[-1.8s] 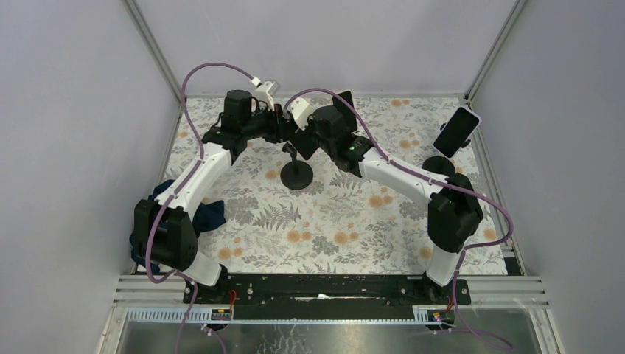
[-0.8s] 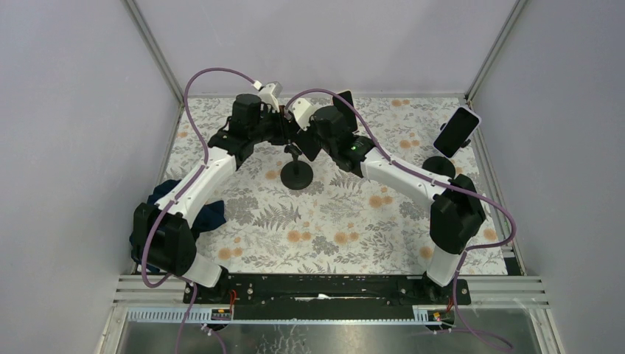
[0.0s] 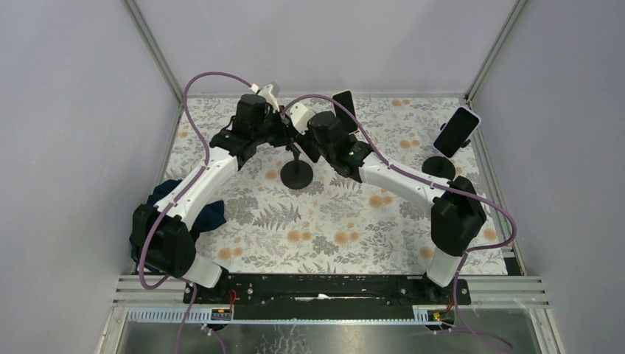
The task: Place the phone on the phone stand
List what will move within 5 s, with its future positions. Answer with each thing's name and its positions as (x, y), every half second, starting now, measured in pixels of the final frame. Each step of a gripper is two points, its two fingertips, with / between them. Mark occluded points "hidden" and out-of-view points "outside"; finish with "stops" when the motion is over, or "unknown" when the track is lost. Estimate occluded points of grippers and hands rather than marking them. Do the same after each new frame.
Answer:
black phone: (304, 143) (304, 143) (305, 145) (298, 142) (292, 143) (318, 145) (326, 154) (327, 157) (326, 155) (321, 155) (314, 155)
black round-base clamp phone stand: (296, 164) (296, 163) (298, 162) (299, 158) (301, 163) (311, 170) (314, 174) (315, 176) (315, 179) (314, 178) (310, 174)
robot's left gripper: (299, 134)/(300, 133) (300, 133)/(301, 133) (299, 136)/(300, 136) (290, 136)/(291, 137) (278, 136)/(279, 136) (310, 138)/(310, 139) (330, 150)/(330, 151) (323, 149)/(323, 150) (323, 147)/(322, 149) (322, 148)/(321, 149) (310, 147)/(310, 148)
robot's right gripper: (316, 126)/(316, 126) (318, 127)/(318, 127) (318, 130)/(318, 130) (336, 123)/(336, 123) (340, 128)/(340, 128) (331, 139)/(331, 139) (327, 146)/(327, 146) (327, 147)/(327, 147) (325, 148)/(325, 148) (328, 148)/(328, 148) (323, 141)/(323, 141)

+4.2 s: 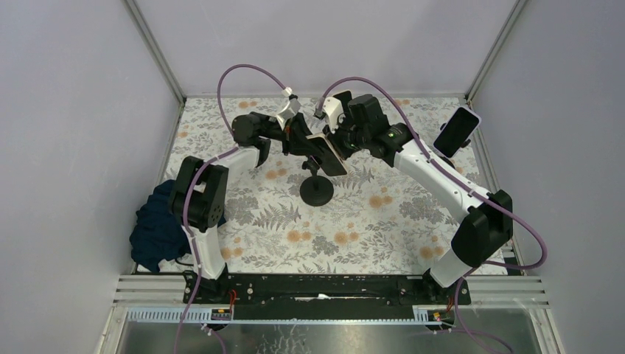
black phone: (325, 155) (318, 155) (310, 155) (307, 154) (307, 152) stops
black round-base clamp phone stand: (315, 180) (312, 176) (308, 173) (307, 171) stops
robot's left gripper: (323, 147)/(322, 148) (312, 150)/(312, 151) (304, 150)/(304, 151) (298, 150)/(298, 151) (297, 148)/(297, 149) (300, 146)/(301, 147) stops
robot's right gripper: (326, 149)/(326, 149) (322, 146)/(322, 146) (319, 143)/(319, 143) (317, 141)/(317, 141) (318, 137)/(318, 137) (323, 134)/(323, 134) stops

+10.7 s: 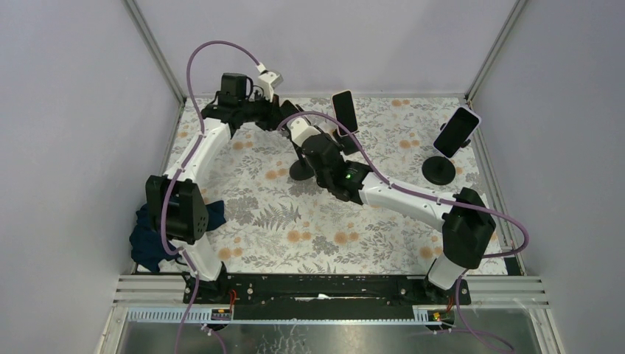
black phone: (294, 118) (286, 116) (278, 127) (270, 140) (267, 162) (253, 173) (248, 177) stops
black round-base clamp phone stand: (299, 155) (297, 152) (288, 152) (280, 153) (281, 162) (280, 158) (279, 157) (281, 158) (288, 159) (298, 161) (321, 171)
robot's left gripper: (283, 124)/(284, 125) (277, 119)/(278, 119) (276, 123)/(277, 123) (269, 147)/(271, 148) (263, 154)/(266, 155) (247, 161)/(251, 162) (242, 165)/(252, 166) (239, 175)/(254, 174) (247, 181)/(260, 177) (257, 185)/(266, 179) (278, 192)/(283, 184)
robot's right gripper: (324, 137)/(328, 134) (326, 136)/(332, 131) (329, 147)/(337, 139) (327, 159)/(337, 148) (323, 181)/(334, 162) (291, 156)/(300, 139) (274, 156)/(285, 139) (275, 158)/(278, 152) (281, 155)/(285, 148) (297, 163)/(301, 157) (322, 176)/(324, 174)

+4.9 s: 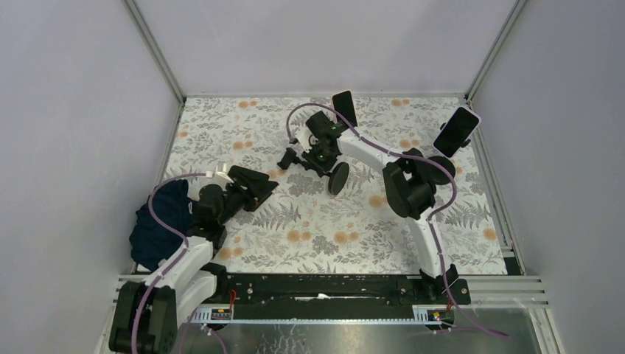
black round-base clamp phone stand: (319, 170) (338, 176) (343, 169) (345, 168) (338, 176) (335, 179) (331, 181) (330, 181) (332, 184) (336, 187) (340, 190)
robot's left gripper: (273, 191)/(279, 182) (307, 179)/(312, 172) (335, 157)/(339, 154) (341, 150)/(342, 150) (337, 159)/(340, 161) (342, 165)/(344, 168) (342, 166)/(344, 169) (340, 167)/(342, 171) (343, 172)/(345, 175) (341, 175)/(346, 183) (333, 182)/(342, 195)
robot's right gripper: (322, 175)/(323, 173) (335, 179)/(336, 177) (340, 170)/(342, 168) (339, 168)/(340, 166) (348, 175)/(358, 154) (346, 164)/(354, 158) (352, 162)/(355, 160) (351, 162)/(355, 160) (352, 167)/(356, 165) (348, 166)/(353, 163) (345, 162)/(356, 152)

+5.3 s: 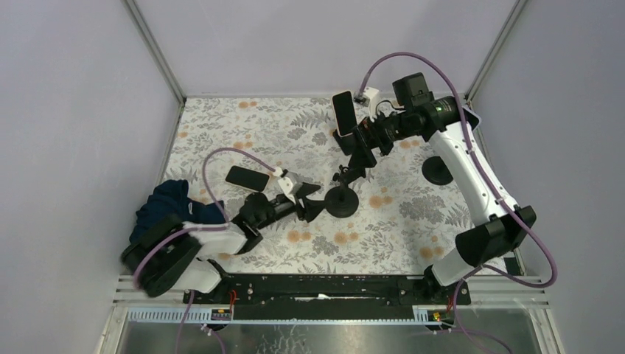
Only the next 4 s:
robot's left gripper: (321, 186)/(331, 199) (265, 154)/(286, 147) (246, 175)/(263, 157) (242, 189)/(256, 171) (244, 189)/(257, 171) (247, 185)/(259, 165) (249, 188)/(260, 168) stops
robot's right gripper: (350, 165)/(363, 148) (369, 167)/(384, 157) (369, 163)/(383, 150) stops

